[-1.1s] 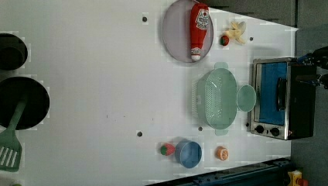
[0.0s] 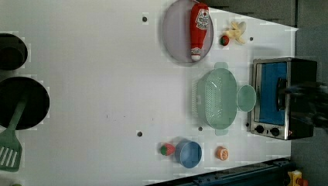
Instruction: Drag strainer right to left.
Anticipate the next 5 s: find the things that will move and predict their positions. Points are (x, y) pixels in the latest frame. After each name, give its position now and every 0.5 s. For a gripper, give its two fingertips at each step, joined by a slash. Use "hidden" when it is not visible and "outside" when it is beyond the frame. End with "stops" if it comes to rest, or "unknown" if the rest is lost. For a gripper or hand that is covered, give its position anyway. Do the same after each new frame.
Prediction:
green plastic strainer: (216, 99) (216, 99) (216, 99) (213, 98) (207, 97) (197, 96) (185, 96) (172, 96) (159, 93) (147, 95) (135, 95)
black robot gripper: (281, 91)/(292, 114) (222, 97)/(232, 116) (211, 81)/(215, 102) (203, 85)/(204, 108) (197, 85)/(198, 110) (185, 83)/(185, 108) (170, 81)/(169, 106) (155, 79)/(153, 104) (143, 77)/(143, 105) (126, 80)/(126, 107) (112, 80)/(112, 109)

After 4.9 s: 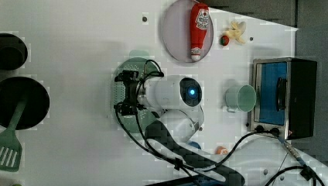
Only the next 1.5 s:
green plastic strainer: (138, 95) (128, 96) stops
black robot gripper: (115, 79)/(115, 107) (109, 87)/(112, 115) (143, 97)/(151, 124) (228, 82)/(242, 112)

